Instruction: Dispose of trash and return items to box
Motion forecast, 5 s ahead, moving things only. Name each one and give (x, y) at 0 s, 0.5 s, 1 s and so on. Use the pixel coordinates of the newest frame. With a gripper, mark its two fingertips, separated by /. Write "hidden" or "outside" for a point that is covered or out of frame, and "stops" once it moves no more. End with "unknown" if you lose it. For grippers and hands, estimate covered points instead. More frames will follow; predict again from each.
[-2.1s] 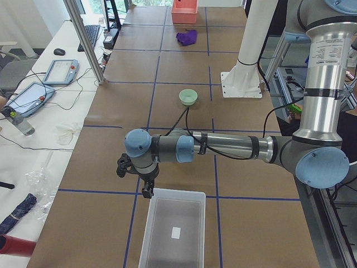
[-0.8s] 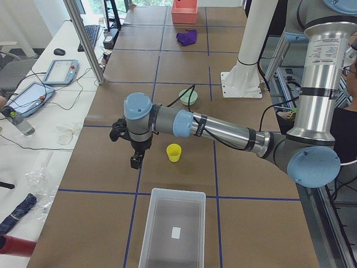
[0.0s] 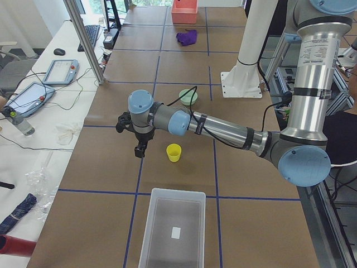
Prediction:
yellow cup: (174, 152) (174, 152) (174, 152) (174, 152) (174, 152) (174, 152) (174, 143) (173, 136) (171, 131) (166, 129) (157, 129)
robot's left gripper: (143, 156)/(151, 140) (159, 159)/(163, 143) (169, 160)/(171, 145) (171, 165)/(172, 150) (172, 166)/(174, 154) (173, 158)/(173, 158) (174, 146)/(174, 146) (171, 140)/(171, 139) (171, 135)/(171, 135) (162, 132)/(162, 132) (152, 136)/(153, 135)
robot's right gripper: (180, 2)/outside (179, 2)/outside (179, 2)/outside (178, 2)/outside (178, 2)/outside (178, 2)/outside (176, 3)/(177, 0) (175, 10)/(177, 6) (175, 22)/(176, 18) (178, 32)/(179, 28) (181, 39)/(182, 34)

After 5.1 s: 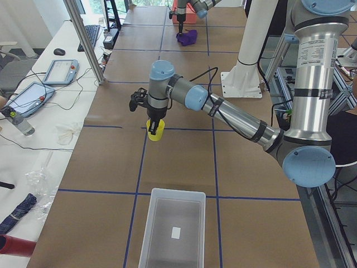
yellow cup: (156, 130) (149, 149) (143, 168) (148, 184) (155, 199) (168, 205) (173, 206) (176, 207) stops
purple cloth: (187, 37) (187, 37) (187, 37) (184, 31) (181, 25) (178, 15) (177, 10) (177, 7) stops
robot's left gripper: (152, 137)/(152, 136) (143, 153)/(144, 152) (138, 172)/(139, 171) (141, 193)/(141, 193) (150, 206)/(150, 205) (164, 212)/(165, 211) (172, 214)/(172, 214) (175, 213)/(175, 212) (172, 215)/(175, 205) (170, 210)/(177, 191) (160, 194)/(167, 175)
robot's right gripper: (182, 39)/(182, 34) (183, 41)/(183, 37) (183, 40)/(183, 40) (181, 31)/(181, 31) (181, 19)/(181, 19) (177, 9)/(177, 9) (176, 2)/(177, 2) outside stops

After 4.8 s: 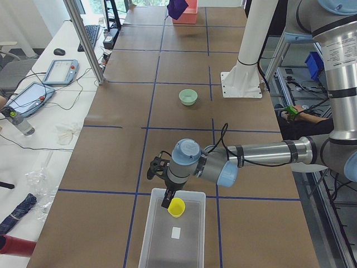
light green bowl: (188, 97) hidden hidden hidden (188, 97) (188, 97) (188, 97) (188, 97) (189, 97) (187, 90) (184, 86)
purple cloth: (177, 7) (178, 4) (179, 1) (182, 3) (185, 5) (186, 8) (186, 10) stops
robot's left gripper: (166, 205)/(173, 186) (150, 172)/(157, 154) (153, 141)/(156, 124) (168, 121)/(169, 106) (178, 109)/(178, 95) (187, 102)/(186, 89) (190, 103)/(188, 91) (192, 107)/(188, 96) (192, 107)/(190, 100) (190, 102)/(190, 102) (183, 91)/(183, 91)
robot's right gripper: outside outside outside outside outside outside outside (176, 1)/outside (176, 2)/outside (176, 3)/outside (177, 6)/(177, 2)

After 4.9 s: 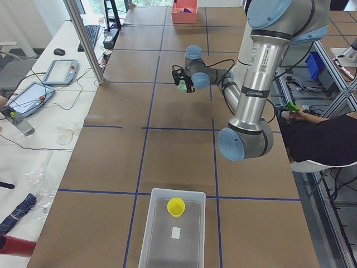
light green bowl: (186, 84) (171, 99) (156, 114) (154, 164) (159, 212) (168, 240) (172, 252) stops
robot's left gripper: (186, 92)/(185, 91) (166, 94)/(166, 94) (155, 116)/(155, 116) (147, 170)/(147, 170) (156, 226)/(156, 225) (167, 255)/(167, 255) (171, 261)/(171, 257) (157, 256)/(162, 233) (132, 221)/(143, 199) (137, 199)/(147, 179) (147, 194)/(155, 176)

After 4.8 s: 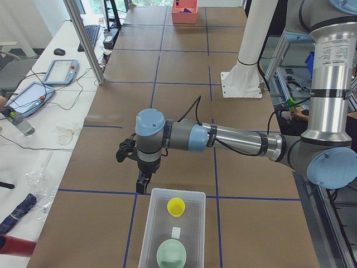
robot's left gripper: (143, 192)/(153, 174) (149, 197)/(157, 178) (150, 197)/(157, 177) stops

